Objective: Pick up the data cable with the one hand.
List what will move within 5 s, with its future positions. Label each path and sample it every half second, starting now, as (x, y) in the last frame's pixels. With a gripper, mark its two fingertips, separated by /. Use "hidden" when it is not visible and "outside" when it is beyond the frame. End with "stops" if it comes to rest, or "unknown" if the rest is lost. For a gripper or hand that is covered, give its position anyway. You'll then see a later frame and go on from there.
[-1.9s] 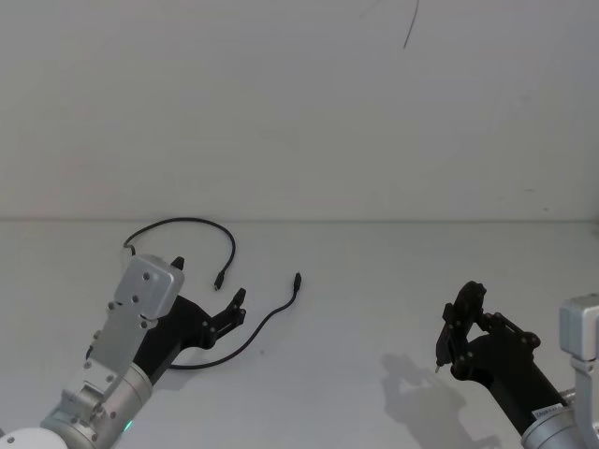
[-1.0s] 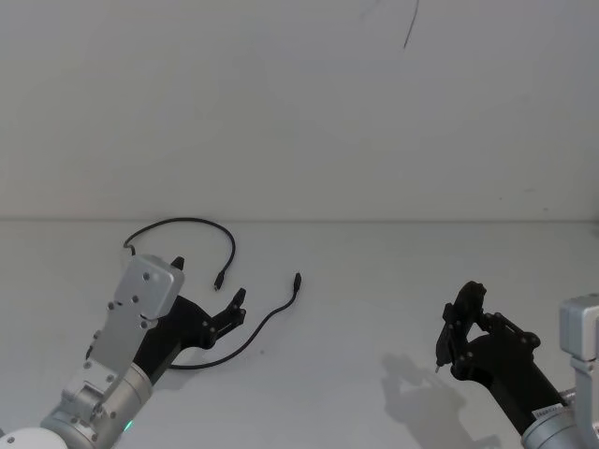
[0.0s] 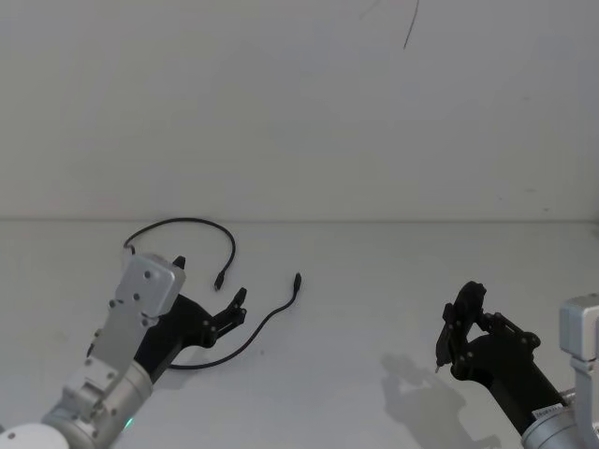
robot's left gripper: (185, 258)/(243, 291) (195, 259)/(249, 288) (204, 254)/(255, 275) (220, 259)/(269, 280) (234, 276)/(280, 300) (245, 285)/(290, 309) (247, 293)/(292, 317) (253, 298)/(290, 317) (255, 300)/(287, 317) (257, 302)/(285, 317) (259, 303)/(282, 316)

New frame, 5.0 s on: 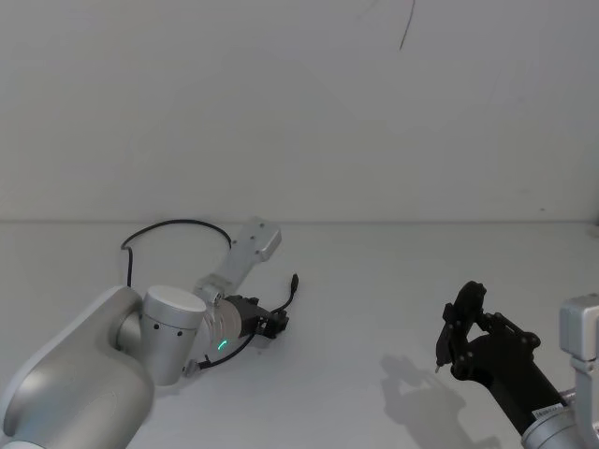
black test pen: (459, 323) (459, 323) (459, 323) (459, 323) (459, 323) (459, 323) (459, 323) (459, 307) (462, 283) (469, 259) (461, 255)
robot's left gripper: (259, 303)/(282, 316) (260, 305)/(280, 315) (262, 306)/(277, 314) (264, 307)/(275, 313) (265, 308)/(273, 312) (266, 309)/(271, 311) (266, 309)/(271, 311) (265, 300)/(269, 303) (265, 288)/(268, 291) (264, 308)/(267, 312) (271, 324)/(273, 329)
robot's right gripper: (451, 310)/(468, 306) (451, 310)/(468, 306) (451, 310)/(468, 306) (451, 310)/(468, 306) (451, 310)/(468, 306) (451, 310)/(468, 306) (451, 310)/(468, 306) (452, 295)/(468, 291) (455, 269)/(472, 266) (464, 243)/(480, 240) (455, 240)/(472, 237)

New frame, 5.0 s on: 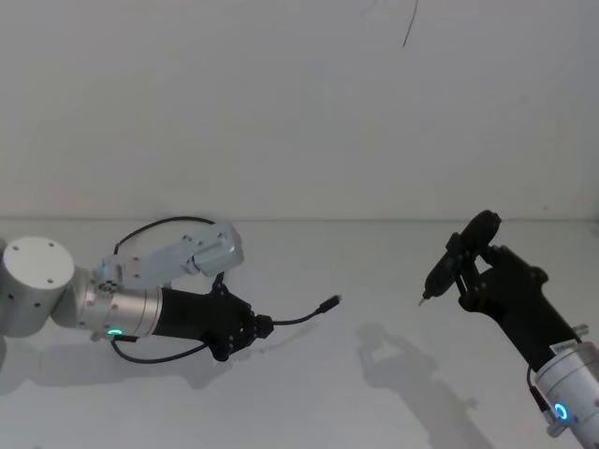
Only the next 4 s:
black data cable: (202, 293) (213, 290) (221, 289) stops
black test pen: (461, 255) (446, 264) (441, 263) (437, 254) (431, 254) (423, 251) (421, 248) stops
robot's left gripper: (271, 324)/(273, 329) (282, 321)/(282, 327) (291, 320)/(292, 326) stops
robot's right gripper: (455, 240)/(472, 237) (441, 249)/(457, 246) (435, 248)/(450, 245) (432, 240)/(448, 237) (425, 239)/(441, 236) (418, 236)/(433, 233) (415, 234)/(430, 231) stops

